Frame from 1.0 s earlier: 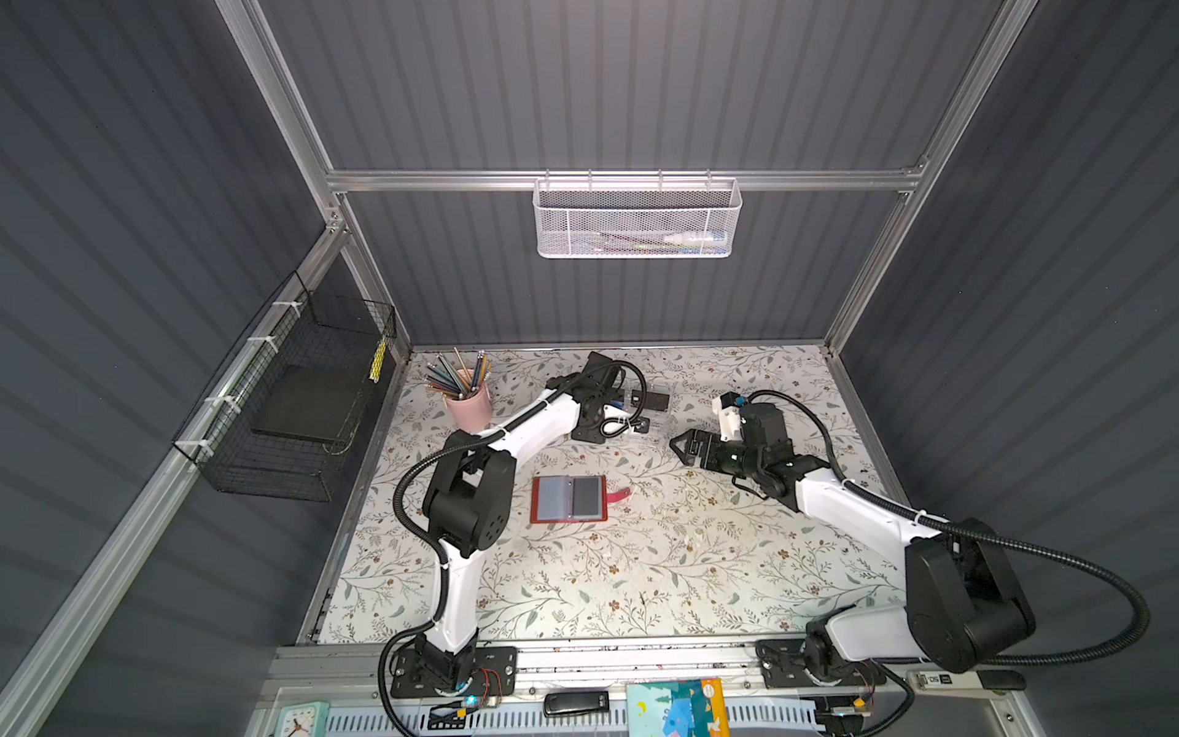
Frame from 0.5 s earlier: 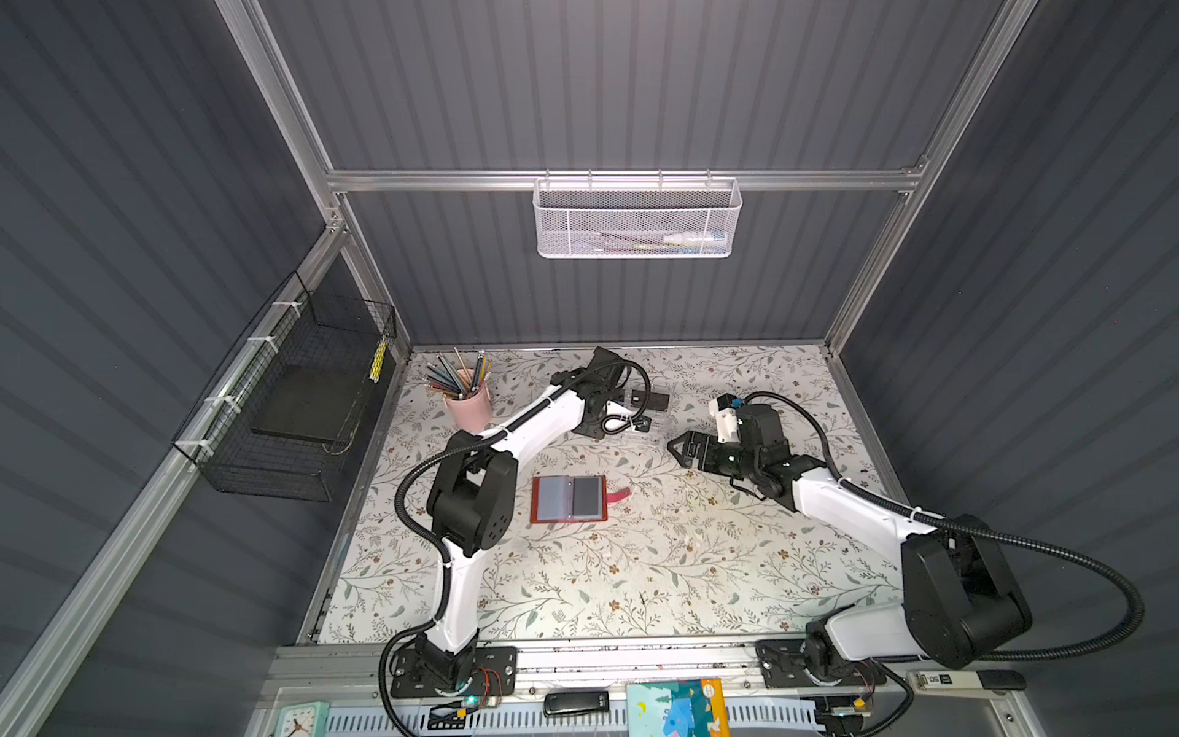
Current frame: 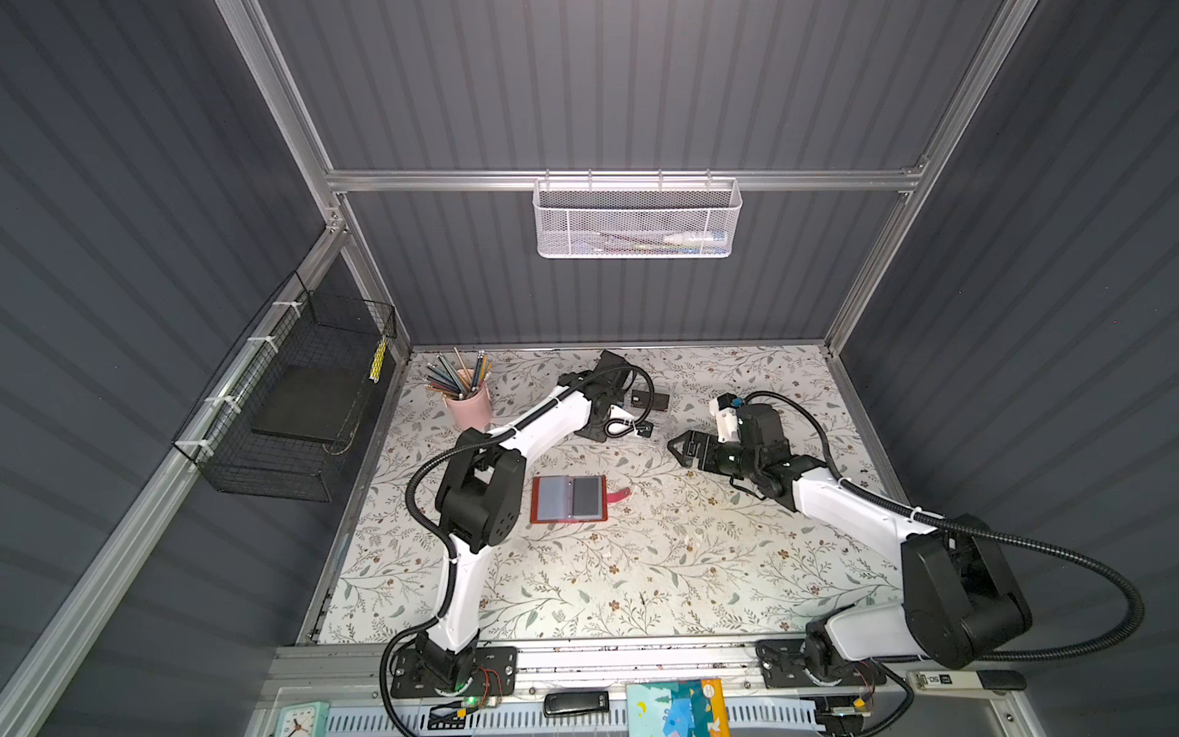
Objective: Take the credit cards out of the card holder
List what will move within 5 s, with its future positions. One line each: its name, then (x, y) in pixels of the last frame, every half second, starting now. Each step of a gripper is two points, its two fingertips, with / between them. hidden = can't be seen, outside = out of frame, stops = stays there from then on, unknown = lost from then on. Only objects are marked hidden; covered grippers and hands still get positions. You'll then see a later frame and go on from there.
robot's left gripper: (599, 421)/(599, 421) (599, 425)/(598, 426) (596, 426)/(596, 427) (600, 417)/(597, 425) (600, 416)/(596, 427) (603, 414)/(598, 434) (602, 411)/(597, 442) (593, 393)/(597, 435) (544, 358)/(583, 378) (552, 399)/(579, 387) (574, 392)/(601, 383)
robot's right gripper: (669, 445)/(702, 452) (669, 445)/(702, 452) (669, 444)/(702, 451) (669, 444)/(701, 451) (667, 446)/(699, 452) (667, 446)/(699, 452) (668, 444)/(699, 451) (668, 444)/(699, 451) (666, 441)/(699, 449) (655, 418)/(687, 427) (648, 417)/(681, 427)

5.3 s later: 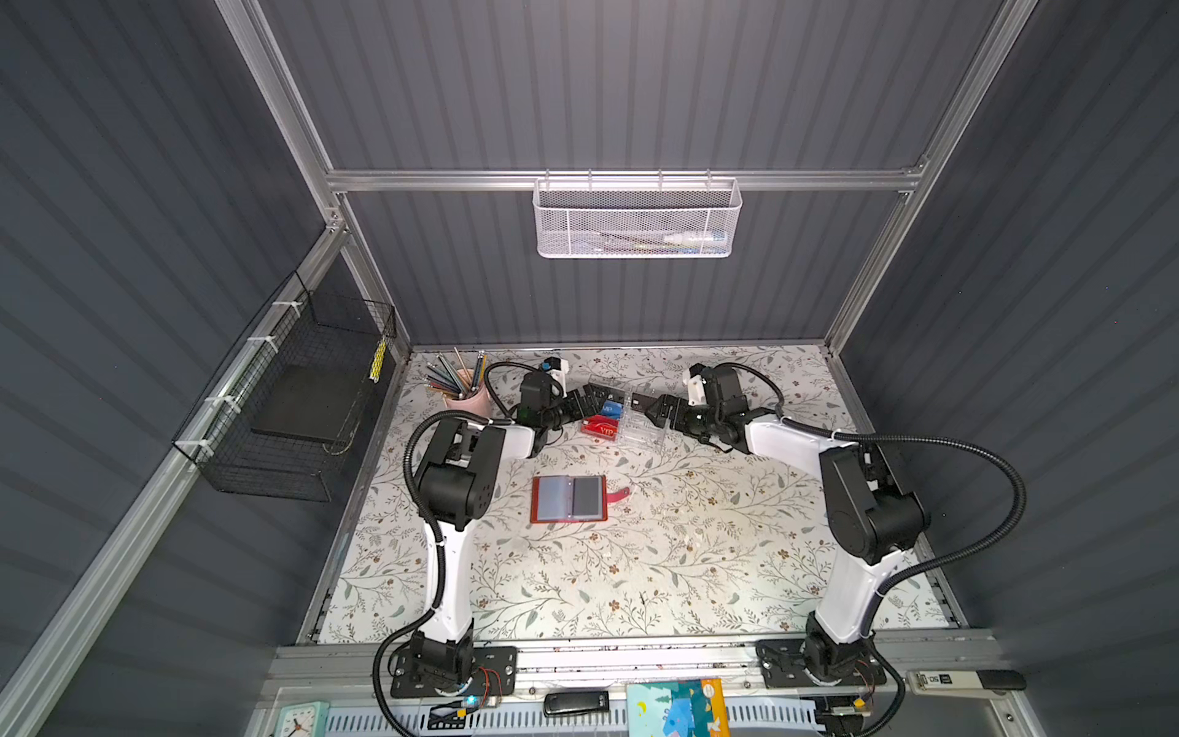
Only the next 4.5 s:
robot's left gripper: (581, 400)/(607, 391) (588, 411)/(614, 402) (587, 415)/(614, 407) (555, 408)/(593, 405) (462, 439)/(508, 438) (453, 458)/(497, 454) (451, 448)/(495, 443) stops
robot's right gripper: (646, 412)/(677, 422) (642, 412)/(672, 422) (643, 405)/(674, 415) (659, 406)/(692, 414) (758, 422)/(806, 431) (773, 441)/(823, 445) (775, 445)/(822, 453) (780, 432)/(827, 443) (780, 432)/(827, 443) unknown

